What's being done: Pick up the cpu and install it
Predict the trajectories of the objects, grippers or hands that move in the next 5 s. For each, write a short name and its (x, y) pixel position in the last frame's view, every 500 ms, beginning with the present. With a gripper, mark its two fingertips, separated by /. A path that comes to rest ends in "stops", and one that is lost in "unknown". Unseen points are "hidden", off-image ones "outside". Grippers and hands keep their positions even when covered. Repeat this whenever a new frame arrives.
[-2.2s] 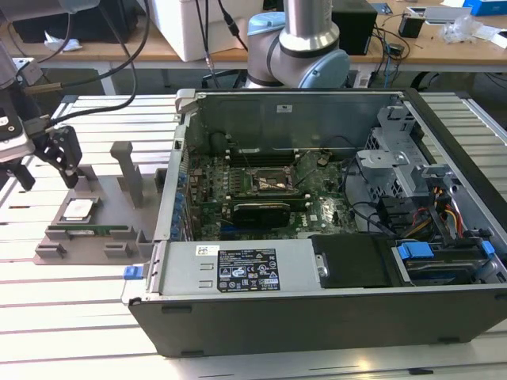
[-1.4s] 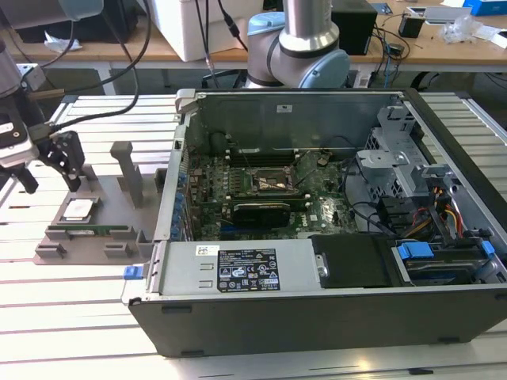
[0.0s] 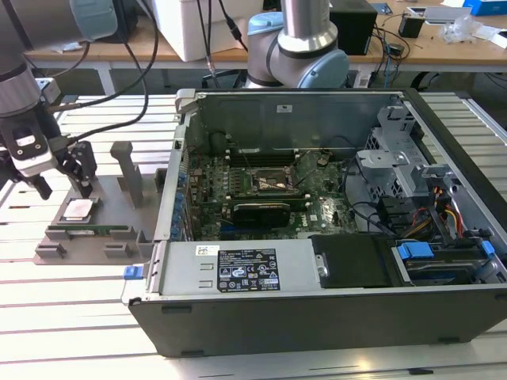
square silver CPU chip: (78, 210) (78, 210) (78, 210) (78, 210) (78, 210) (78, 210) (77, 209) (73, 202) (69, 196) (65, 189) (61, 183)
gripper: (84, 194)/(47, 196) (87, 197)/(50, 198) (90, 203)/(55, 205) (93, 207)/(58, 209) (94, 209)/(59, 211) (94, 210)/(59, 211) (94, 210)/(59, 212) (88, 208)/(62, 209) (82, 194)/(55, 195) (78, 188)/(51, 189) (76, 184)/(48, 185)

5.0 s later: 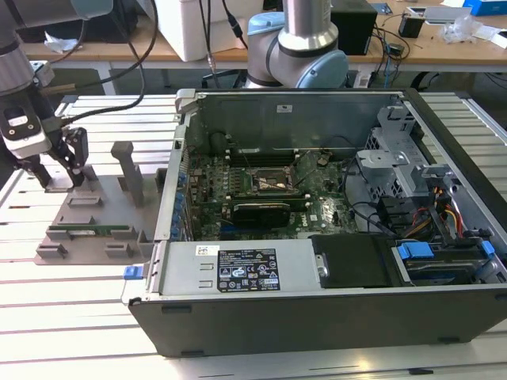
square silver CPU chip: (61, 183) (58, 178) (56, 174) (53, 170) (51, 166) (48, 161) (44, 155) (40, 149) (36, 140) (31, 132) (26, 124)
gripper: (76, 184)/(48, 185) (74, 179)/(46, 180) (72, 175)/(43, 176) (69, 170)/(40, 171) (67, 166)/(38, 167) (64, 161)/(35, 162) (62, 156)/(32, 157) (60, 151)/(29, 152) (55, 142)/(23, 143) (50, 133)/(18, 134) (46, 125)/(13, 126)

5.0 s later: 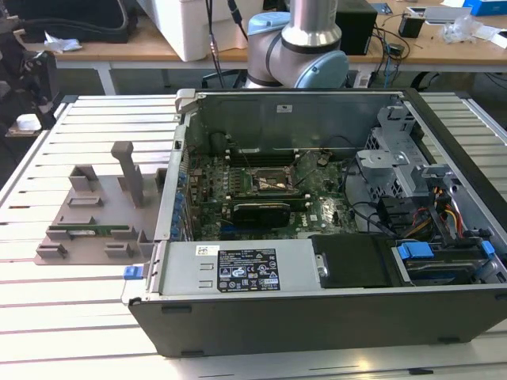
square silver CPU chip: (26, 124) (19, 110) (13, 100) (7, 91) (2, 82) (2, 80) (16, 79) (37, 79) (64, 79) (89, 78) (110, 78)
gripper: (46, 125)/(13, 126) (40, 113)/(6, 114) (35, 103)/(0, 104) (31, 95)/outside (26, 85)/outside (27, 83)/outside (33, 83)/outside (55, 83)/(19, 84) (79, 83)/(43, 84) (111, 83)/(76, 83) (132, 83)/(97, 83)

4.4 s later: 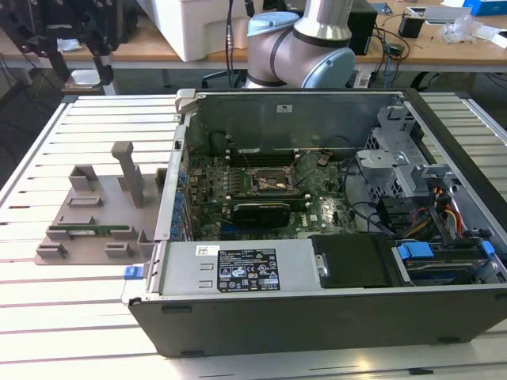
square silver CPU chip: (85, 78) (106, 78) (123, 81) (134, 87) (145, 93) (156, 99) (172, 106) (189, 112) (205, 119) (222, 126) (233, 131)
gripper: (107, 83)/(71, 83) (128, 83)/(93, 83) (147, 84)/(112, 84) (158, 91)/(124, 91) (167, 99)/(134, 99) (178, 105)/(145, 105) (189, 111)/(157, 111) (209, 118)/(178, 118) (225, 123)/(195, 123) (242, 131)/(213, 131) (254, 139)/(225, 139)

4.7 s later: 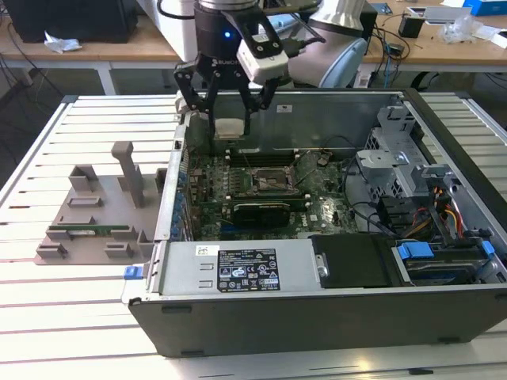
square silver CPU chip: (229, 128) (235, 133) (242, 138) (248, 143) (254, 148) (260, 150) (265, 153) (270, 156) (273, 157) stops
gripper: (246, 133)/(217, 133) (258, 142)/(230, 142) (264, 145)/(237, 145) (265, 147)/(238, 147) (265, 151)/(239, 151) (273, 152)/(248, 152) (277, 154)/(252, 154) (280, 158)/(256, 158) (286, 161)/(262, 161) stops

